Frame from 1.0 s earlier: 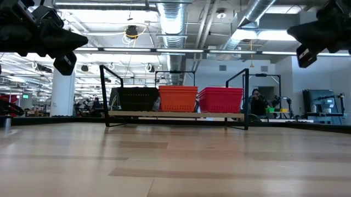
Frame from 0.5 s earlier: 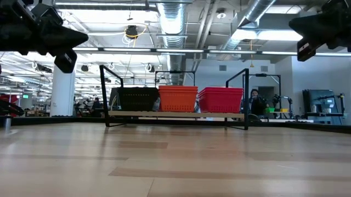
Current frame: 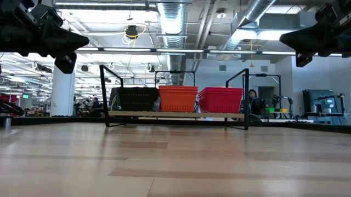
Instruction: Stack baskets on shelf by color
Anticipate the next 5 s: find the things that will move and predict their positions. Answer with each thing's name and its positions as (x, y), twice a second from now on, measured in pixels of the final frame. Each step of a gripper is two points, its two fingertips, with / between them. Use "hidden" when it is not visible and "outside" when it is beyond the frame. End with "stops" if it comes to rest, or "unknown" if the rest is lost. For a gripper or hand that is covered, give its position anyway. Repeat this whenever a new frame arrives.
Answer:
right gripper: (280, 38)/(280, 40) (278, 42)/(278, 44) (276, 45)/(275, 48) stops

